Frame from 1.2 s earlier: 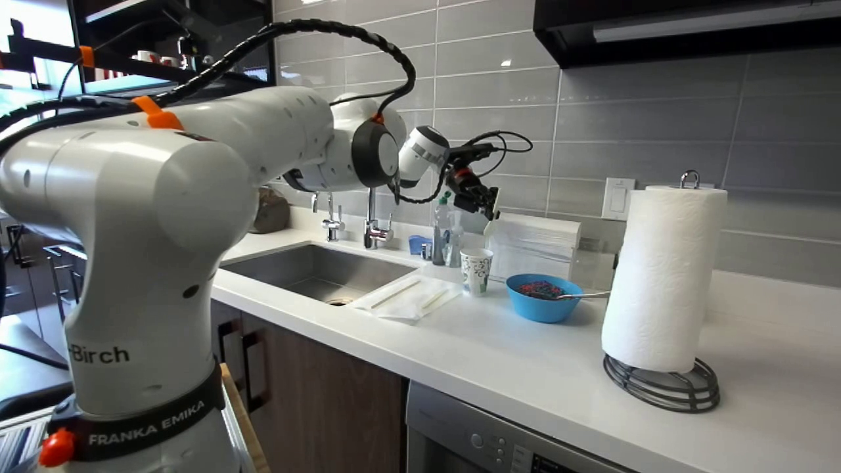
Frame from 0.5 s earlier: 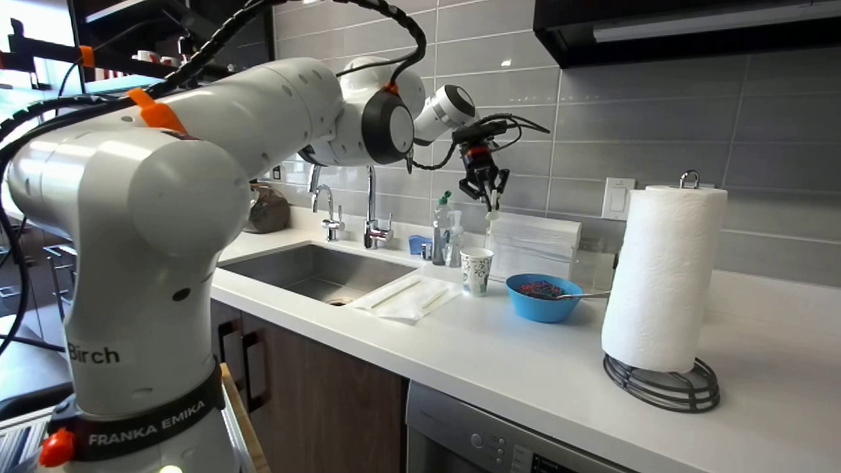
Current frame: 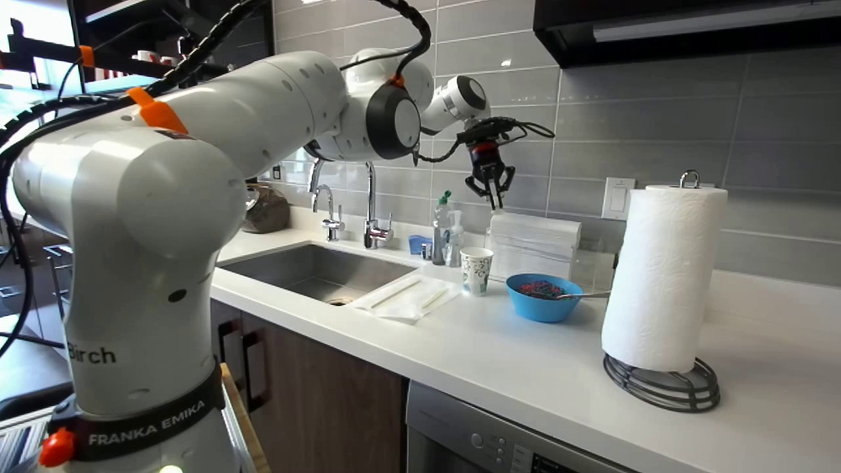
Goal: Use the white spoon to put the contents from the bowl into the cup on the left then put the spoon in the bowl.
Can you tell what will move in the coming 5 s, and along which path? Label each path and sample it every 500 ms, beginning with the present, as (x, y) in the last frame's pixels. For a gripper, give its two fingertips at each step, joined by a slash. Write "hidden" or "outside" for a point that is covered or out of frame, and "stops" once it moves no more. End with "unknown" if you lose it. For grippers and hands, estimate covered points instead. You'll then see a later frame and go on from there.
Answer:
white plastic spoon: (497, 210) (499, 205) (496, 198) (492, 190) (485, 188) (480, 192) (473, 196) (469, 197) (467, 202) (468, 215) (470, 218)
gripper: (502, 207)/(497, 208) (505, 204)/(499, 205) (503, 197)/(498, 199) (497, 190)/(492, 190) (488, 189)/(484, 188) (483, 194)/(479, 193) (476, 197)/(472, 196) (472, 198)/(469, 196) (468, 204)/(465, 202) (470, 216)/(467, 214) (473, 223)/(470, 221)

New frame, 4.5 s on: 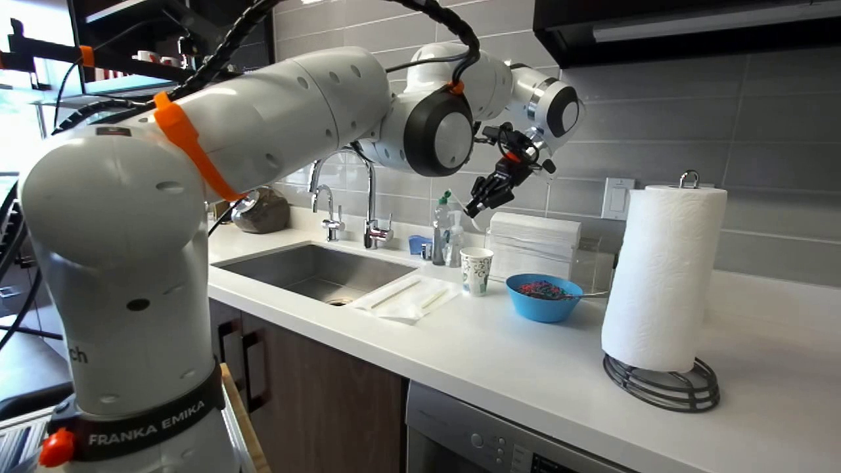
white plastic spoon: (468, 215) (470, 218) (478, 229) (490, 250) (503, 269) (511, 279) (513, 283) stops
gripper: (470, 217)/(467, 215) (473, 223)/(470, 221) (478, 228)/(475, 226) (493, 254)/(490, 253) (506, 273)/(503, 271) (511, 284)/(508, 281) (519, 290)/(516, 288) (525, 296)/(522, 293) (531, 299)/(520, 290) (536, 270)/(512, 257) (508, 235)/(480, 226)

